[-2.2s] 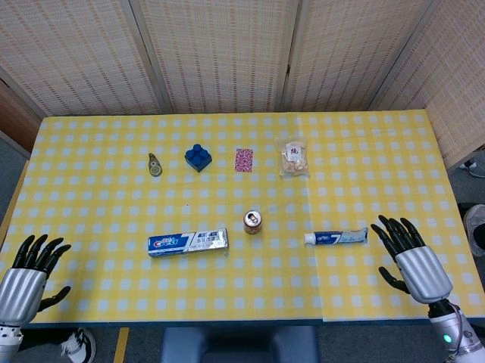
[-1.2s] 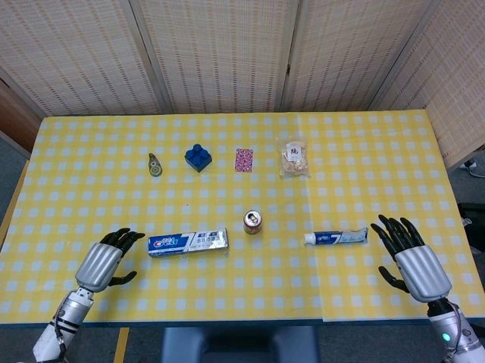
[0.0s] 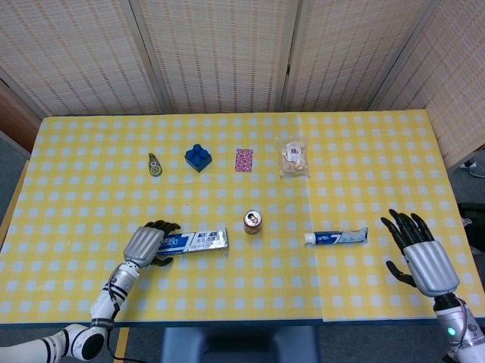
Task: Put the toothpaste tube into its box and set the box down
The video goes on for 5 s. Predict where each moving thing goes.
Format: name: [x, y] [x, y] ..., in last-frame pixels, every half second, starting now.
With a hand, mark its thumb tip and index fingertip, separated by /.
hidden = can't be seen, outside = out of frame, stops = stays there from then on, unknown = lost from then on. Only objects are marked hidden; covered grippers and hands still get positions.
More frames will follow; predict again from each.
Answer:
blue and silver toothpaste box: [188, 242] [187, 239] [186, 234] [170, 233] [158, 238] [150, 238] [145, 236] [142, 234] stops
toothpaste tube with white cap: [336, 237] [336, 237] [336, 237] [336, 237] [336, 237] [336, 237] [336, 237] [336, 236] [333, 233] [331, 229] [330, 227]
left robot hand: [172, 259]/[180, 228] [172, 255]/[176, 227] [169, 252]/[171, 226] [154, 252]/[154, 226] [144, 258]/[141, 231] [138, 257]/[135, 231] [134, 255]/[130, 229] [131, 253]/[128, 227] stops
right robot hand: [387, 262]/[381, 218] [388, 261]/[383, 217] [389, 261]/[383, 217] [392, 257]/[386, 213] [383, 251]/[372, 214] [369, 243]/[361, 219] [363, 244]/[354, 221] [358, 242]/[350, 221] [356, 238]/[349, 220] [355, 232]/[352, 218] [355, 232]/[353, 218]

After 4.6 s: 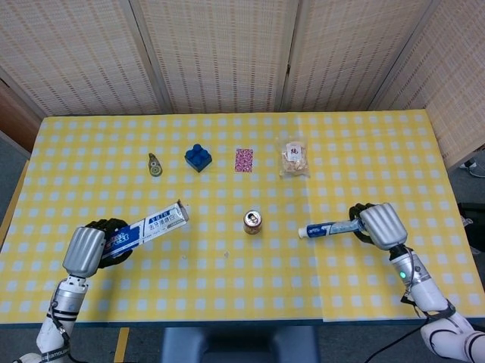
blue and silver toothpaste box: [142, 231] [144, 231] [150, 235] [164, 242] [173, 247] [176, 248] [183, 253] [190, 257] [193, 255] [196, 252] [196, 247]
toothpaste tube with white cap: [332, 228] [330, 226] [323, 223] [299, 225] [283, 225] [276, 226] [264, 232] [250, 239] [231, 245] [222, 242] [213, 240]
left robot hand: [131, 250]/[127, 225] [133, 251]/[129, 225] [139, 254]/[135, 227] [152, 262]/[149, 234] [159, 266]/[157, 237] [162, 268]/[160, 239] [169, 272]/[168, 243] [177, 275]/[176, 245] [181, 274]/[180, 243] [180, 273]/[178, 242] [182, 270]/[177, 239]
right robot hand: [355, 231]/[352, 218] [355, 232]/[353, 218] [353, 230]/[350, 215] [330, 231]/[328, 215] [315, 231]/[312, 215] [307, 231]/[305, 216] [297, 236]/[294, 220] [283, 242]/[280, 225] [265, 247]/[261, 228] [258, 249]/[246, 217] [263, 259]/[251, 213]

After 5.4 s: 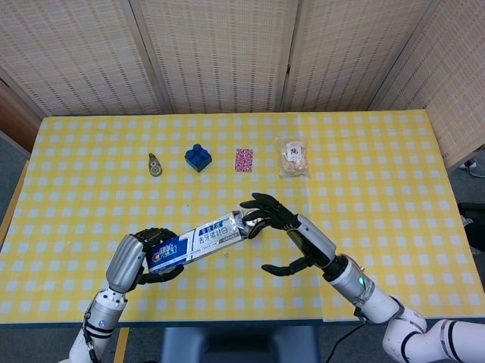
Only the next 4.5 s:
blue and silver toothpaste box: [195, 244] [189, 236] [180, 232] [174, 238] [174, 255] [181, 267] [187, 269] stops
left robot hand: [183, 267]/[177, 235] [176, 260]/[168, 229] [168, 257]/[159, 226] [162, 262]/[154, 232] [162, 277]/[157, 249] [168, 287]/[166, 260] [172, 287]/[172, 256] [155, 284]/[156, 243] [111, 284]/[110, 235] [56, 299]/[48, 246]
right robot hand: [262, 267]/[243, 219] [290, 275]/[266, 219] [330, 260]/[321, 226] [367, 255]/[367, 225] [392, 261]/[390, 213] [391, 264]/[389, 216] [388, 266]/[385, 218] [390, 267]/[387, 219] [393, 268]/[391, 219] [399, 268]/[399, 219]

